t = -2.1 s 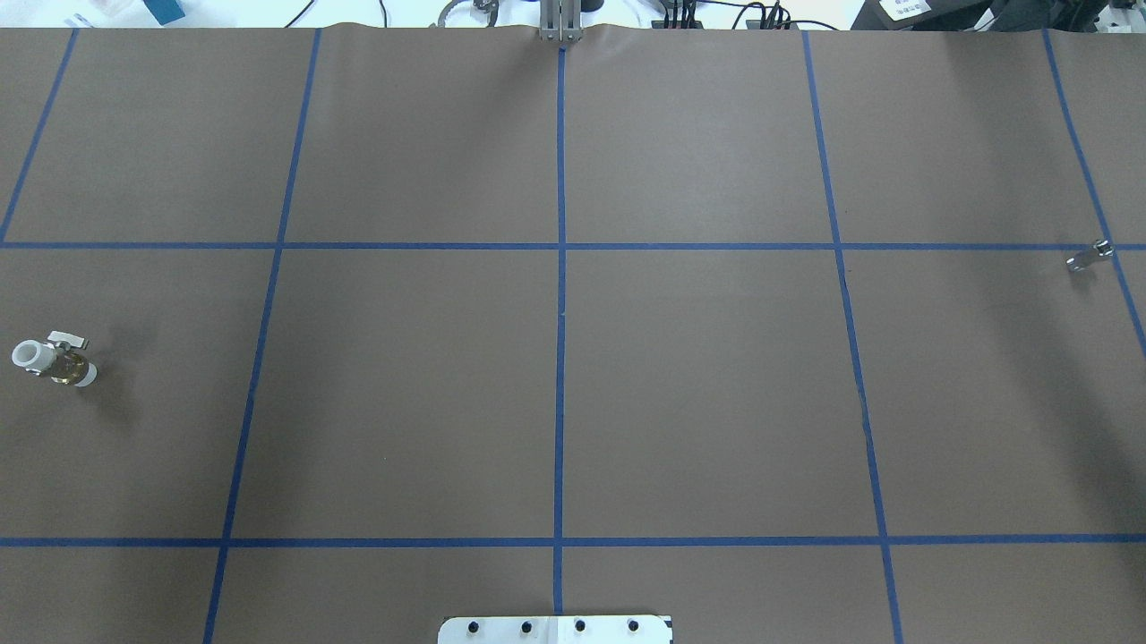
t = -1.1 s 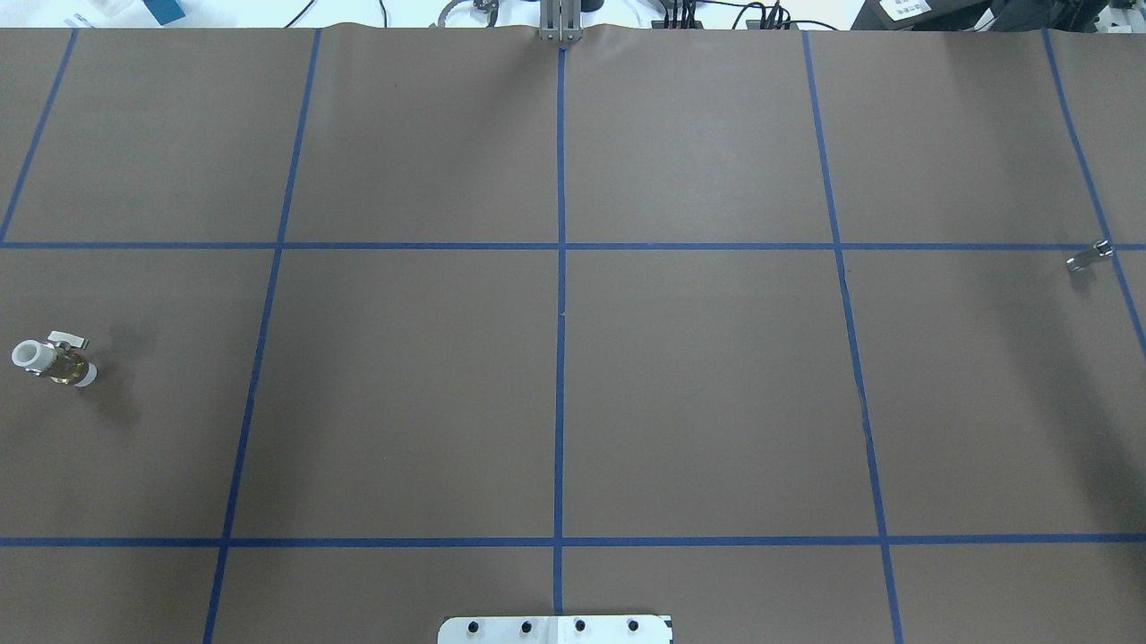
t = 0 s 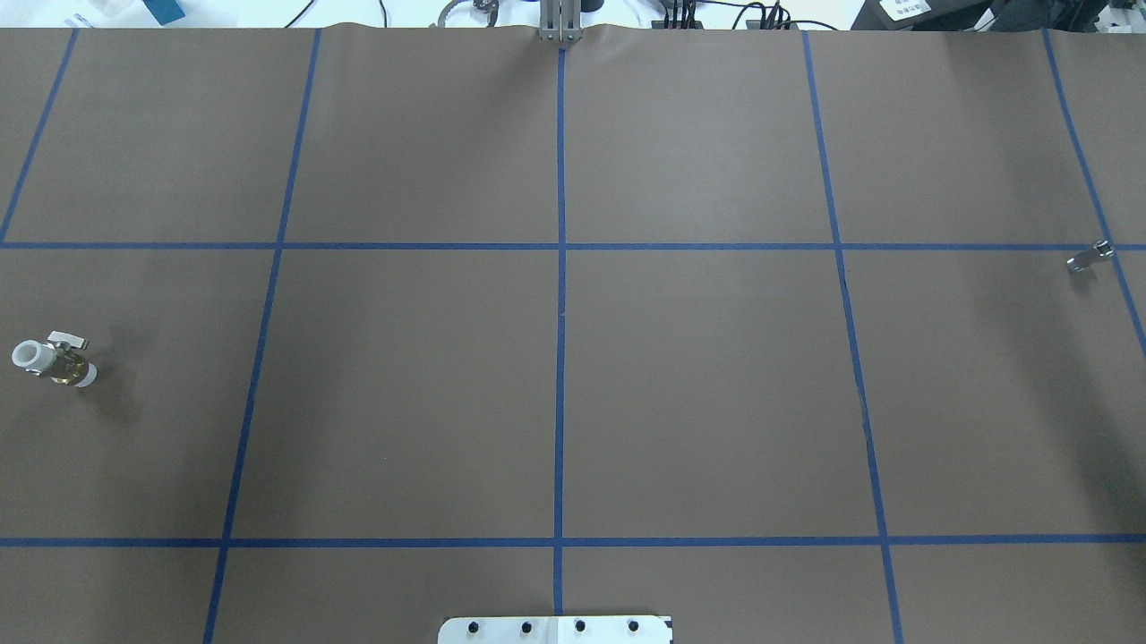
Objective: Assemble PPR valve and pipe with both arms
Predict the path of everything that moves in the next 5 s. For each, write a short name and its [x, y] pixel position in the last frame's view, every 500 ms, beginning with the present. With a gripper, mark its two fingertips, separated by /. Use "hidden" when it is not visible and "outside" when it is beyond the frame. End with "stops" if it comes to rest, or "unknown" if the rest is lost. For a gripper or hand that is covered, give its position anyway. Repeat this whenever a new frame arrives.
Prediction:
white and brass PPR valve: [55, 361] [55, 361] [55, 361] [55, 361] [56, 361] [59, 361] [65, 360] [74, 358] [103, 337] [248, 284] [451, 272]
robot's left gripper: outside outside/[14, 332] outside/[43, 350] outside/[66, 360] [1, 363]/[68, 365] [12, 359]/[73, 362] [31, 360]/[65, 362] [40, 352]/[70, 352] [56, 332]/[86, 332] [221, 276]/[252, 272] [451, 257]/[481, 253]

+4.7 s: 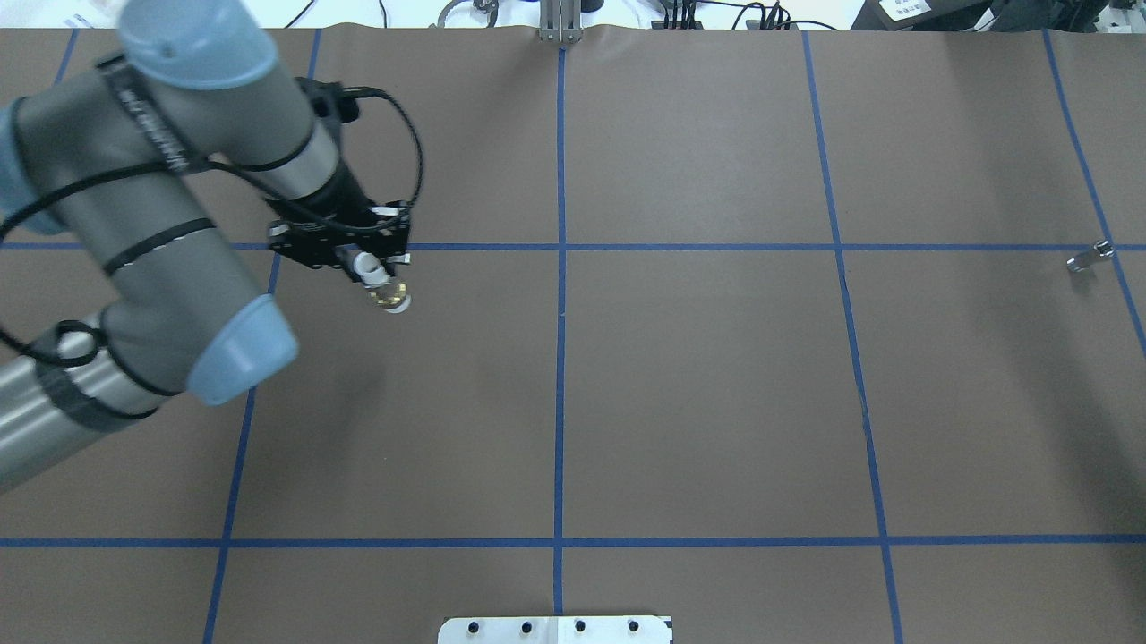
white and brass PPR valve: [380, 283] [521, 262] [554, 281] [564, 292] stops
robot's left gripper: [350, 274]/[380, 269] [513, 248]/[542, 245] [545, 279]/[572, 276] [552, 285]/[580, 282] [552, 281]/[579, 278] [550, 281]/[577, 278] [548, 281]/[575, 279] [541, 282]/[583, 278] [509, 271]/[566, 265] [451, 280]/[509, 272] [446, 280]/[504, 272]
robot's right gripper: outside outside outside outside outside outside outside outside outside outside [1110, 260]/outside

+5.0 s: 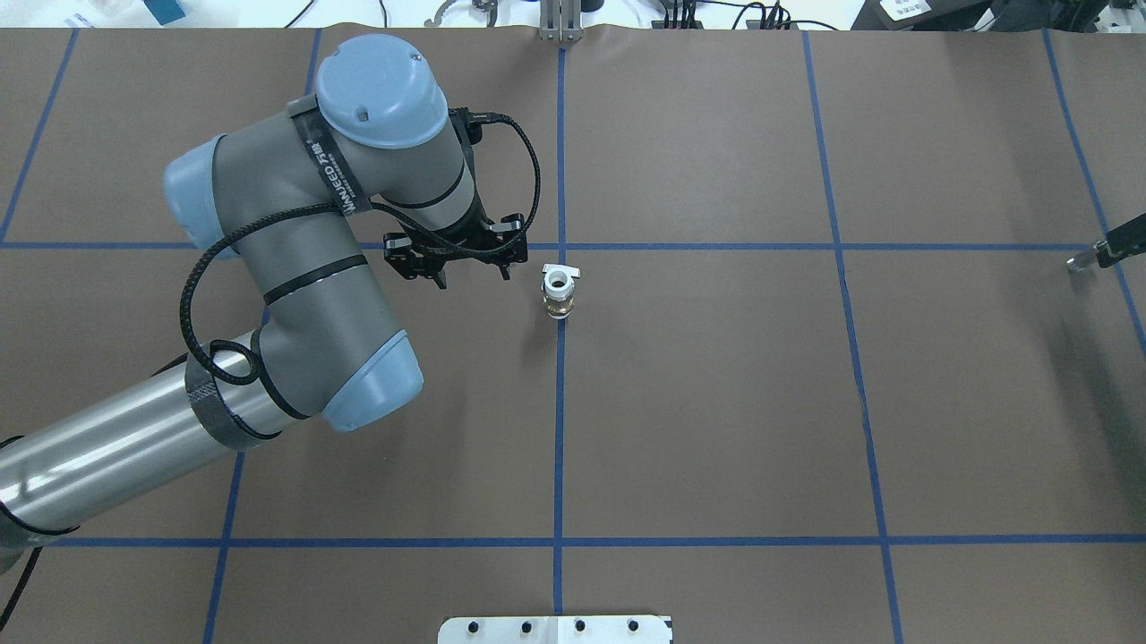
small chrome pipe fitting: [1089, 256] [1089, 256] [1089, 256] [1089, 256] [1089, 256] [1089, 256] [1089, 256] [1089, 256] [1087, 256] [1052, 240] [997, 214]
robot's left gripper: [446, 280]/[504, 272] [445, 279]/[503, 271] [445, 278]/[503, 271] [445, 278]/[503, 270] [445, 278]/[503, 270] [445, 278]/[503, 270] [445, 278]/[503, 270] [445, 277]/[503, 269] [445, 278]/[503, 270] [445, 277]/[503, 269] [419, 261]/[478, 253]
robot's right gripper: [1107, 260]/outside [1080, 260]/[1136, 264] [1075, 266]/[1122, 267] [1073, 263]/[1118, 263] [1073, 261]/[1119, 261] [1075, 261]/[1118, 261] [1077, 259]/[1122, 259] [1079, 252]/[1124, 252] [1085, 252]/[1117, 252] [1092, 246]/[1113, 246] [1066, 191]/[1088, 193]

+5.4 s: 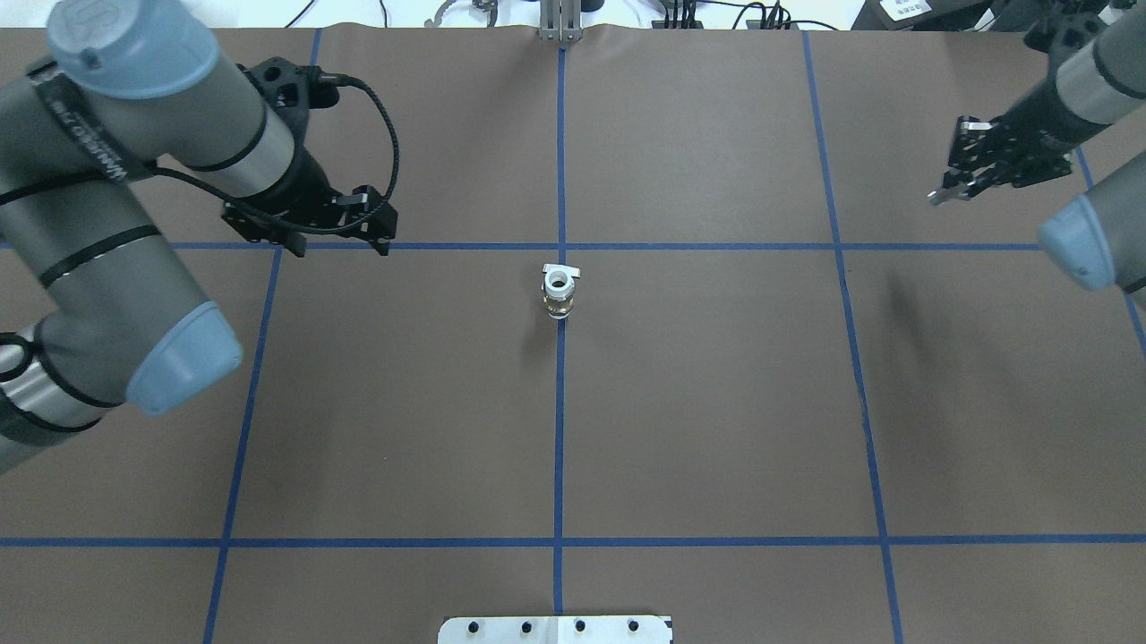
small chrome pipe fitting: [947, 191] [751, 228] [616, 272] [566, 279] [560, 273] stops
robot's left gripper: [314, 249]/[384, 249] [141, 258]/[218, 265] [12, 254]/[90, 262] outside/[55, 262] stops
robot's right gripper: [952, 181]/[973, 188] [745, 217]/[766, 228] [609, 264]/[631, 276] [553, 276]/[575, 287] [552, 268]/[574, 278] stops

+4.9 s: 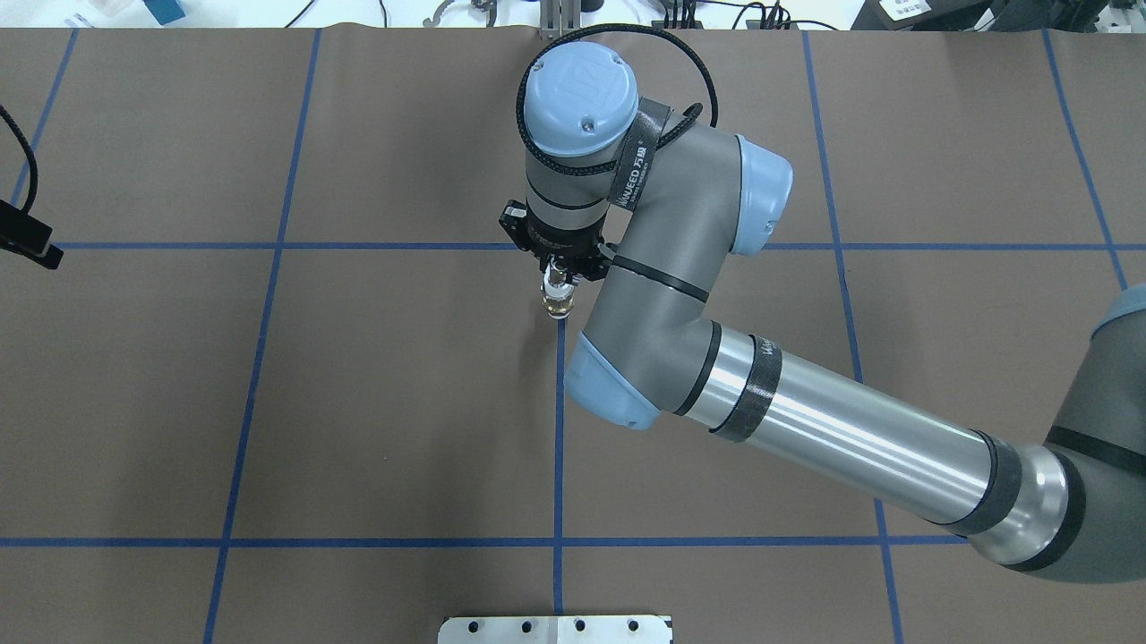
robot's left gripper: outside/[55, 260] outside/[55, 260] outside/[55, 260] outside/[55, 260] outside/[55, 259] outside/[54, 258] outside/[52, 257] outside/[51, 255] outside/[5, 234] outside outside
robot's right gripper: [550, 265]/[571, 274] [551, 266]/[573, 275] [554, 267]/[575, 276] [549, 264]/[570, 273] [547, 264]/[569, 273] [526, 250]/[588, 277] [523, 247]/[589, 276] [588, 234]/[656, 265] [791, 215]/[864, 236] [1022, 222]/[1098, 227] outside

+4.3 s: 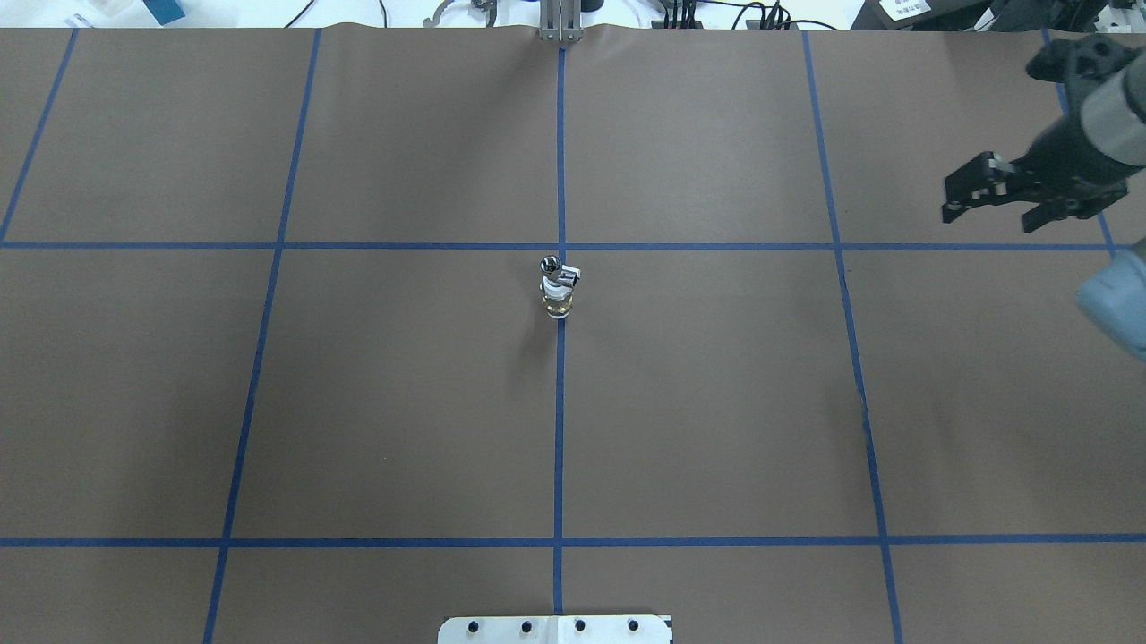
robot's right gripper: [947, 215]/[1022, 223] [1131, 242]/outside outside outside outside outside outside outside stops

